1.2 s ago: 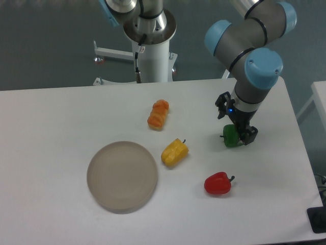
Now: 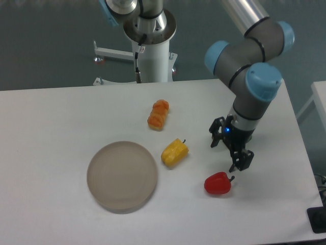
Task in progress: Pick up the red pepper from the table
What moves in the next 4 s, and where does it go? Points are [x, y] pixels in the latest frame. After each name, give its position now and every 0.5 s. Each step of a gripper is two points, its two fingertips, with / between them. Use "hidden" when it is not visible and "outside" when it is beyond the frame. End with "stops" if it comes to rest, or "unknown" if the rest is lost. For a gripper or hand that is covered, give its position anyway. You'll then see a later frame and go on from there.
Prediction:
red pepper: [218, 184] [218, 184] [218, 184] [218, 184] [218, 183] [219, 176] [223, 158] [232, 137] [233, 136]
gripper: [232, 169]/[215, 147] [223, 186]/[211, 162] [219, 193]/[209, 169] [219, 195]/[211, 171] [217, 193]/[211, 176] [218, 184]/[212, 173] [226, 156]/[218, 147] [235, 142]/[226, 133] [236, 142]/[227, 132]

